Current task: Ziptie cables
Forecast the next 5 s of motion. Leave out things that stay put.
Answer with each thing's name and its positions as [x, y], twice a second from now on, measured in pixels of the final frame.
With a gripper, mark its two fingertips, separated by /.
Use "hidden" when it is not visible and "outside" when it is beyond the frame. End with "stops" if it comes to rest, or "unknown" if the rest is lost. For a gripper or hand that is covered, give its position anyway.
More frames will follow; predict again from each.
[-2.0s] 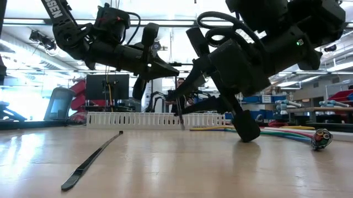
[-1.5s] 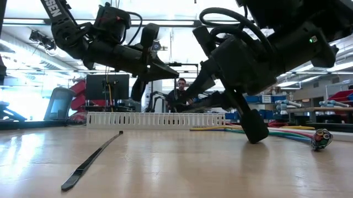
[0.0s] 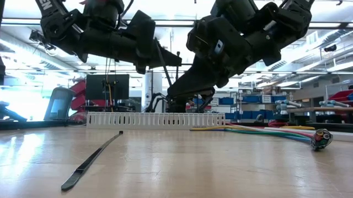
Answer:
black zip tie: [171, 83] [169, 79] [166, 76] [164, 74] [161, 75] [167, 93] [163, 127] [163, 120] [171, 113] [174, 105] [175, 100]
robot's left gripper: [181, 61]/[181, 61] [181, 59]/[181, 59] [180, 65]/[180, 65] [178, 70]/[178, 70] [177, 74]/[177, 74] [174, 77]/[174, 77] [169, 88]/[169, 88] [170, 90]/[170, 90] [181, 69]/[181, 69] [182, 66]/[182, 66] [188, 50]/[188, 50]
robot's right gripper: [170, 92]/[170, 92] [162, 77]/[162, 77] [159, 69]/[159, 72] [156, 60]/[156, 62] [154, 50]/[154, 53] [155, 50]/[154, 53] [173, 99]/[172, 99] [187, 116]/[184, 113] [179, 99]/[177, 96] [174, 91]/[173, 88] [177, 99]/[176, 97]

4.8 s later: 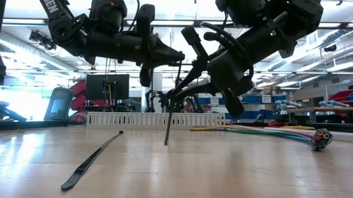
black zip tie: [173, 101] [178, 99] [183, 98] [179, 100] [159, 96] [159, 91] [170, 79] [173, 67] [183, 84] [185, 79] [185, 72]
robot's left gripper: [185, 56]/[185, 56] [189, 49]/[189, 49] [188, 48]/[188, 48] [185, 60]/[185, 60] [184, 59]/[184, 59] [185, 57]/[185, 57] [185, 57]/[185, 57] [185, 58]/[185, 58] [185, 57]/[185, 57] [187, 52]/[187, 52] [185, 58]/[185, 58]
robot's right gripper: [175, 95]/[174, 93] [178, 93]/[177, 92] [176, 77]/[176, 77] [177, 71]/[174, 63] [184, 88]/[178, 78] [183, 79]/[178, 70] [186, 71]/[182, 62] [186, 67]/[183, 58] [182, 66]/[179, 57] [179, 77]/[176, 71] [186, 88]/[184, 85]

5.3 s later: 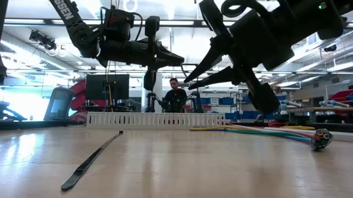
robot's right gripper: [189, 86]/[186, 82] [189, 85]/[188, 85] [177, 86]/[177, 86] [182, 70]/[182, 70] [183, 73]/[183, 73] [182, 67]/[182, 67] [182, 67]/[182, 67] [181, 65]/[181, 65] [182, 65]/[182, 65] [181, 66]/[181, 66] [181, 58]/[181, 58]

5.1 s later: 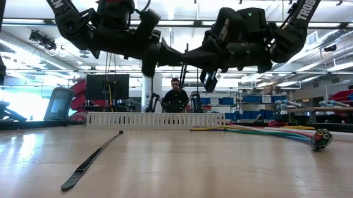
black zip tie: [183, 73] [183, 75] [184, 77] [183, 78] [181, 79] [181, 80] [180, 81] [178, 80] [169, 76] [173, 74] [173, 73]
robot's left gripper: [188, 59]/[188, 59] [188, 59]/[188, 59] [189, 56]/[189, 56] [189, 57]/[189, 57] [188, 63]/[188, 63] [186, 67]/[186, 67] [186, 67]/[186, 67] [185, 72]/[185, 72] [174, 69]/[174, 69] [178, 64]/[178, 64] [178, 64]/[178, 64]
robot's right gripper: [181, 57]/[181, 57] [181, 60]/[181, 60] [182, 64]/[182, 64] [182, 64]/[182, 64] [181, 62]/[181, 62] [181, 60]/[181, 60] [181, 56]/[180, 62] [185, 51]/[182, 63] [183, 53]/[181, 62] [176, 51]/[175, 60] [175, 51]/[174, 56]

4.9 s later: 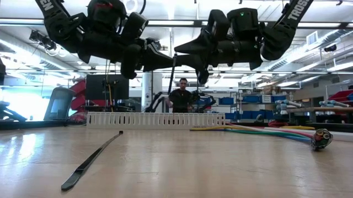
black zip tie: [173, 74] [173, 72] [172, 73] [162, 86] [128, 123] [118, 127] stops
robot's left gripper: [178, 64]/[178, 64] [178, 64]/[178, 64] [177, 66]/[177, 66] [170, 85]/[170, 85] [128, 126]/[128, 126] [122, 129]/[121, 130] [127, 119]/[126, 121] [127, 116]/[129, 114] [121, 114]/[127, 112] [117, 106]/[125, 101] [125, 125]/[135, 121]
robot's right gripper: [175, 50]/[174, 57] [174, 52]/[174, 52] [176, 49]/[176, 49] [180, 48]/[177, 56] [184, 63]/[181, 74] [184, 64]/[181, 76] [184, 64]/[181, 76] [190, 80]/[188, 91] [191, 91]/[190, 101] [230, 115]/[229, 116] [260, 73]/[257, 75]

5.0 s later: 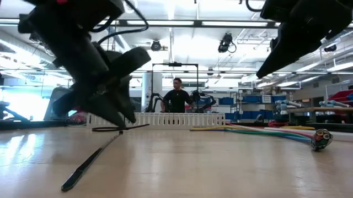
black zip tie: [92, 159] [92, 159] [76, 149] [64, 140] [66, 138] [66, 138] [66, 138] [72, 135] [88, 128] [162, 103] [156, 106]
robot's left gripper: [125, 125]/[135, 121] [120, 117]/[130, 114] [115, 142]/[123, 141] [139, 119]/[139, 119] [155, 99]/[157, 99] [138, 113]/[146, 113] [131, 129]/[139, 131] [133, 139]/[133, 139] [173, 101]/[173, 101] [205, 50]/[205, 50] [189, 53]/[189, 53]
robot's right gripper: [260, 73]/[257, 75] [260, 84]/[258, 85] [264, 90]/[262, 90] [261, 86]/[259, 87] [259, 83]/[257, 84] [259, 82]/[257, 84] [260, 81]/[258, 83] [260, 80]/[257, 82] [260, 84]/[258, 85] [260, 87]/[257, 93] [226, 66]/[225, 69]

